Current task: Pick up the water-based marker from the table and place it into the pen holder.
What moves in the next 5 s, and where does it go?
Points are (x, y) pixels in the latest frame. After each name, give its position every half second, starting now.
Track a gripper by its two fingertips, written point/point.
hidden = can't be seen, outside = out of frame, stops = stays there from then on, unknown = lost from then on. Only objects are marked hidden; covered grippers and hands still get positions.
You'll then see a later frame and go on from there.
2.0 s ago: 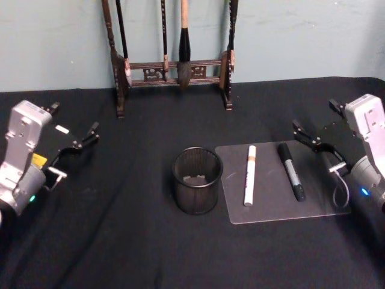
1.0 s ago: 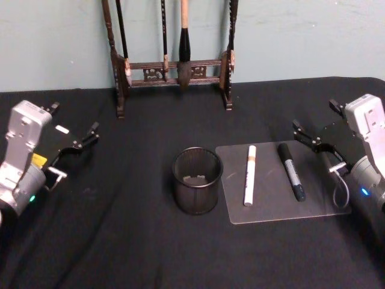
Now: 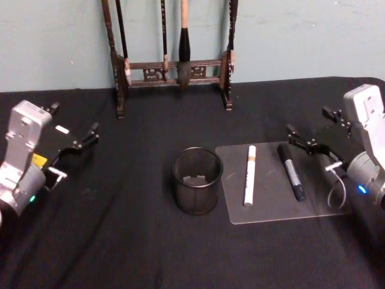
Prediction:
robot's right gripper: (291, 131)/(325, 113) (266, 139)/(298, 122) (249, 153)/(280, 136) (241, 165)/(270, 149) (238, 171)/(267, 155) (237, 174)/(266, 159) (236, 176)/(266, 161) (235, 176)/(264, 161) (235, 176)/(264, 161) (241, 173)/(258, 164) (247, 170)/(253, 167)

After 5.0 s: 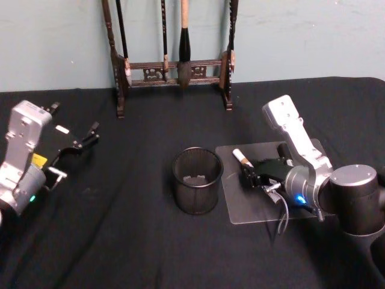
white marker with orange band: (256, 175) (247, 153) (235, 124) (219, 105) (195, 121) (187, 134) (185, 141) (187, 150) (194, 166) stops
robot's right gripper: (247, 170)/(253, 167) (247, 160)/(252, 157) (242, 111)/(248, 108) (208, 97)/(215, 93) (185, 115)/(191, 111) (179, 127)/(185, 123) (178, 132)/(184, 128) (174, 134)/(186, 125) (166, 139)/(193, 120) (201, 101)/(234, 81) (261, 120)/(296, 106)

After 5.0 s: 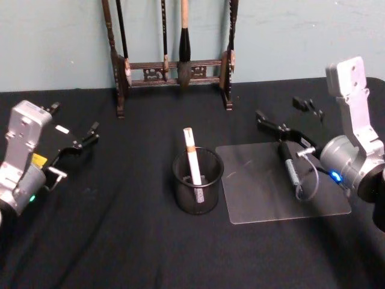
black marker with gray label: (291, 172) (291, 172) (291, 172) (291, 172) (291, 172) (291, 172) (291, 172) (291, 172) (290, 172) (289, 172) (283, 157)
robot's right gripper: (261, 120)/(296, 106) (273, 156)/(307, 146) (275, 165)/(309, 157) (273, 168)/(306, 159) (271, 169)/(305, 159) (270, 170)/(303, 160) (269, 171)/(302, 160) (269, 171)/(302, 160) (275, 169)/(296, 162) (283, 167)/(290, 165) (278, 159)/(285, 157)

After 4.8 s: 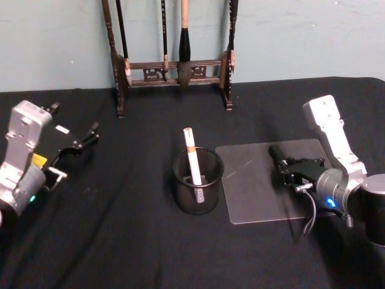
white marker with orange band: (194, 166) (194, 166) (194, 166) (194, 166) (194, 166) (196, 166) (199, 166) stops
black marker with gray label: (288, 172) (276, 135) (241, 104) (222, 117) (203, 130) (193, 147) (190, 167) (189, 174) (191, 173) (192, 171) (193, 170)
robot's right gripper: (282, 167)/(289, 165) (270, 131)/(277, 129) (233, 99)/(240, 95) (199, 114)/(205, 109) (190, 129)/(196, 124) (187, 135)/(193, 131) (186, 135)/(194, 129) (178, 139)/(199, 124) (193, 108)/(224, 88) (264, 104)/(301, 91) (276, 139)/(311, 126)

